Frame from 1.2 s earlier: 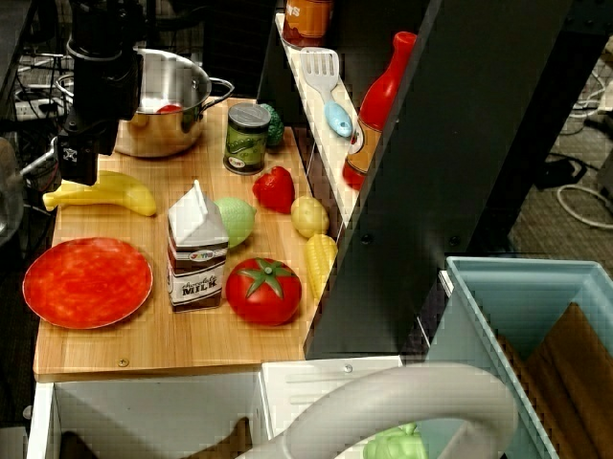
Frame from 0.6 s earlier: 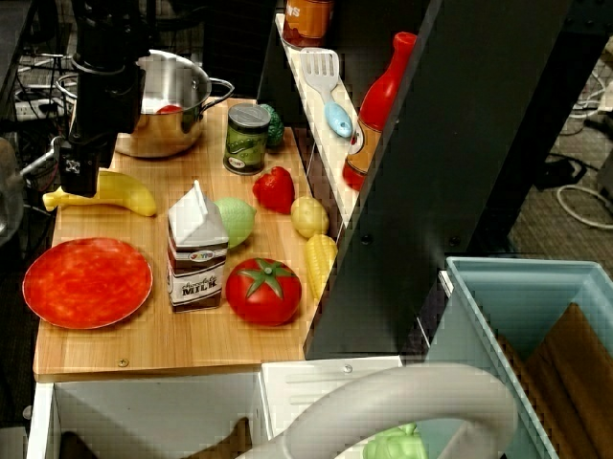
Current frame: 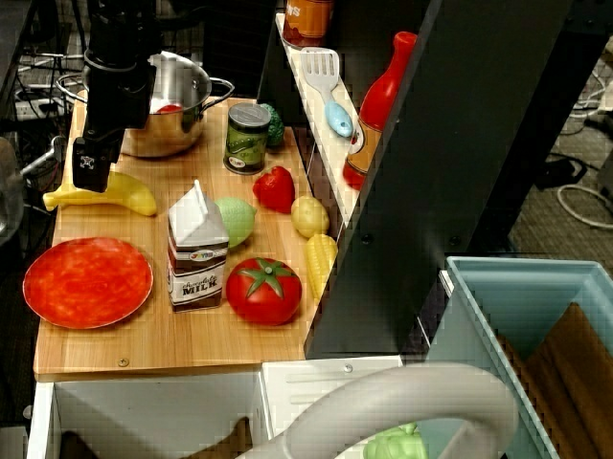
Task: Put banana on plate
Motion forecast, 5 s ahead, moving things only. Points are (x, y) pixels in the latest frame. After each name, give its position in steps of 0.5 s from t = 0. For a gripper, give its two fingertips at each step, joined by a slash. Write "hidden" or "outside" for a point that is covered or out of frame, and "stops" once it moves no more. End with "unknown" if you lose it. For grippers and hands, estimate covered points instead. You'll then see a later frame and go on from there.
yellow banana: (103, 192) (105, 192) (107, 192) (109, 192) (79, 192) (41, 192) (17, 202) (22, 225) (63, 233) (75, 248) (76, 255)
black robot gripper: (90, 189)/(108, 160) (98, 197)/(115, 165) (107, 204)/(123, 171) (115, 212)/(130, 177) (84, 214)/(99, 180) (43, 215)/(58, 184) (17, 225)/(32, 195) (22, 248)/(38, 217) (66, 258)/(81, 228) (81, 272)/(94, 241) (82, 277)/(96, 245)

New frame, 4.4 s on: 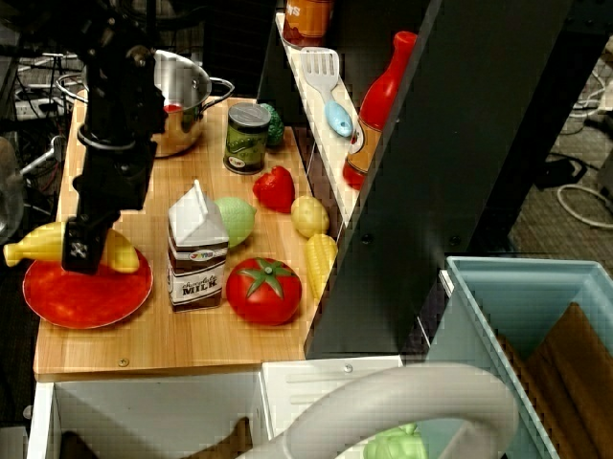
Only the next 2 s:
yellow banana: (75, 247) (76, 254) (77, 261) (78, 267) (78, 267)
black robot gripper: (80, 272)/(94, 240) (82, 276)/(95, 244) (83, 280)/(97, 249) stops

